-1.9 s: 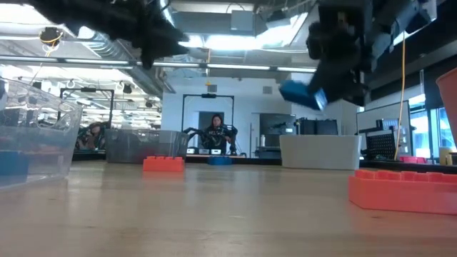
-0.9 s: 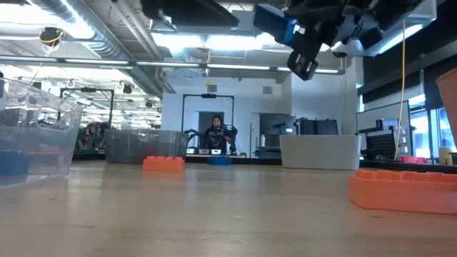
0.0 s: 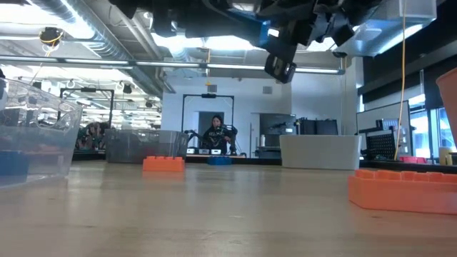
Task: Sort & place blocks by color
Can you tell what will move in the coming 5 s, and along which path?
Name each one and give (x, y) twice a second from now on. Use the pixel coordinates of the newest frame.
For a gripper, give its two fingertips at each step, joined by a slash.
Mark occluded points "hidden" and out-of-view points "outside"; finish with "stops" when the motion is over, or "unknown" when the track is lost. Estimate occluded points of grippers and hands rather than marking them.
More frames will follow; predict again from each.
blue block: (249, 28) (251, 26) (186, 66) (164, 20) (164, 12) hidden hidden (11, 163) stops
robot's left gripper: (255, 27)/(245, 30) (248, 30)/(244, 30) (187, 69)/(183, 66) (168, 27)/(167, 19) (167, 17)/(166, 9) (165, 12)/(163, 3) outside outside (111, 26)/(95, 2) (177, 9)/outside (179, 22)/outside
robot's right gripper: (258, 21)/(254, 41) (259, 16)/(257, 38) (319, 54)/(316, 93) (306, 28)/(302, 67) outside/(286, 4) outside/(286, 6) outside/(285, 16) outside/(285, 18) outside/(285, 18) outside/(285, 15) outside/(285, 15)

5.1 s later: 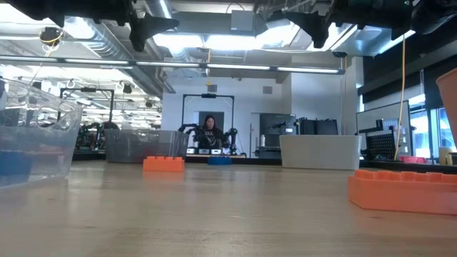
blue block: (219, 160) (219, 160) (219, 160) (219, 160) (219, 160) (218, 160) (202, 161) (183, 163) stops
grey translucent bin: (146, 146) (146, 146) (146, 146) (140, 146) (134, 146) (130, 146) stops
robot's left gripper: (179, 22)/outside (200, 42)/(206, 23) (239, 113)/(243, 111) (226, 152)/(226, 152) (214, 150)/(214, 150) (212, 158)/(212, 158) (191, 156)/(191, 156) (172, 150)/(172, 150) (189, 120)/(190, 120) (186, 121)/(195, 121) (181, 142)/(196, 140)
robot's right gripper: outside/(285, 15) outside/(285, 17) outside/(285, 17) outside/(285, 19) outside/(285, 20) outside/(285, 21) outside/(285, 21) outside/(285, 21) outside/(285, 22) outside/(285, 23) outside/(285, 27)

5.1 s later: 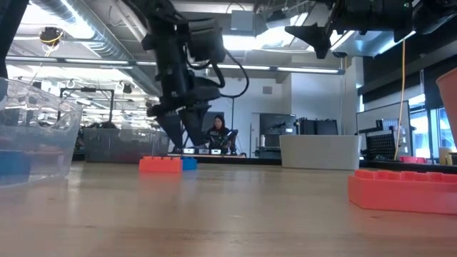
blue block: (184, 163) (184, 163) (185, 163) (191, 121) (188, 29) (177, 9) (175, 9) hidden hidden (20, 165) (21, 165)
robot's left gripper: (181, 146)/(196, 144) (184, 151)/(199, 150) (181, 168)/(196, 170) (193, 141)/(199, 140) (206, 17)/(208, 6) (184, 7)/outside (184, 9)/outside (123, 15)/outside outside outside (148, 55)/(148, 40)

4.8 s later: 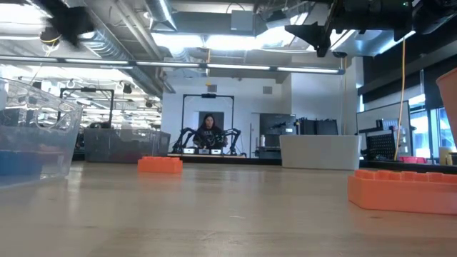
orange block: (160, 165) (160, 165) (160, 165) (160, 165) (160, 165) (160, 165) (165, 155) (176, 131) (187, 107) (196, 101) (203, 106)
robot's left gripper: (77, 51)/(52, 16) (191, 34)/(193, 8) (189, 41)/(185, 16) (189, 40)/(186, 22) (187, 47)/(184, 29) (177, 88)/(176, 74) (161, 154)/(147, 156) (157, 169)/(144, 174) (175, 129)/(172, 129) (189, 112)/(188, 111) (196, 120)/(196, 120)
robot's right gripper: outside/(285, 28) outside/(285, 26) outside/(285, 26) outside/(285, 26) outside/(285, 26) outside/(285, 27) (290, 0)/(285, 28) (290, 1)/(285, 29) (286, 6)/(282, 39) (246, 71)/(258, 106) (208, 80)/(221, 116)

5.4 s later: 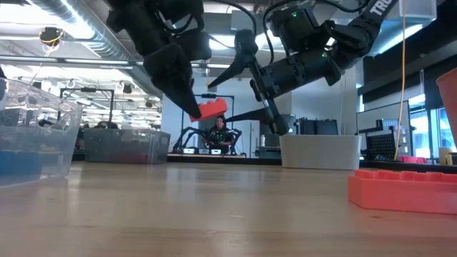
orange block: (208, 110) (210, 108) (213, 106) (214, 106) (218, 104) (271, 95) (267, 47) (265, 25) (265, 24) (265, 24) hidden
robot's left gripper: (200, 118)/(199, 116) (205, 114)/(205, 113) (205, 114)/(205, 113) (205, 114)/(205, 113) (205, 96)/(204, 85) (200, 54)/(202, 30) (185, 26)/outside (185, 19)/outside (185, 15)/outside (185, 17)/outside (185, 13)/outside
robot's right gripper: (209, 87)/(223, 119) (210, 88)/(222, 119) (211, 90)/(222, 116) (214, 97)/(218, 107) (218, 94)/(222, 104) (269, 87)/(272, 96) (272, 37)/(272, 48) (269, 16)/(268, 27) stops

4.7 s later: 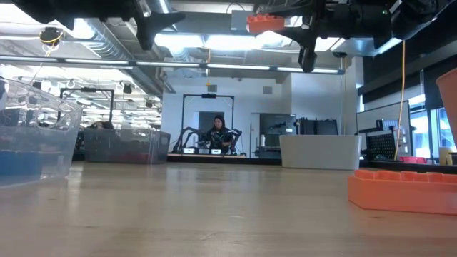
robot's left gripper: (185, 15)/outside (185, 14)/outside (185, 12)/outside (185, 13)/outside (185, 13)/outside (184, 11)/outside (185, 2)/outside (186, 0)/outside (186, 2)/outside stops
robot's right gripper: (269, 16)/(268, 27) (273, 7)/(271, 19) outside outside outside outside outside (268, 1)/(270, 20) (249, 29)/(252, 49) (218, 55)/(225, 78) (257, 23)/(257, 57)

